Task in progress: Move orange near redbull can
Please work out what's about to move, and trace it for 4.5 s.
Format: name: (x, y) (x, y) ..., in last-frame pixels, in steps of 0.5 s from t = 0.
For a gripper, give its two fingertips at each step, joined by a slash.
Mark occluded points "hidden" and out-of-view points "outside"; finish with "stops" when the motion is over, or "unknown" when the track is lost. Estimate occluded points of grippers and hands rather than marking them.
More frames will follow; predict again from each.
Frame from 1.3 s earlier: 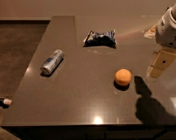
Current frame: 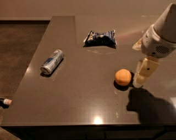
orange: (123, 77) (123, 77) (123, 77) (122, 76) (120, 74) (103, 69) (86, 65) (78, 62) (74, 60) (73, 59)
robot gripper: (137, 86)/(133, 48) (125, 93)/(124, 57) (118, 97)/(118, 63) (116, 88)/(116, 70) (115, 82)/(115, 68) (97, 77)/(98, 64) (80, 72)/(81, 59) (72, 69)/(73, 56) (68, 66)/(70, 54) (66, 65)/(69, 53)

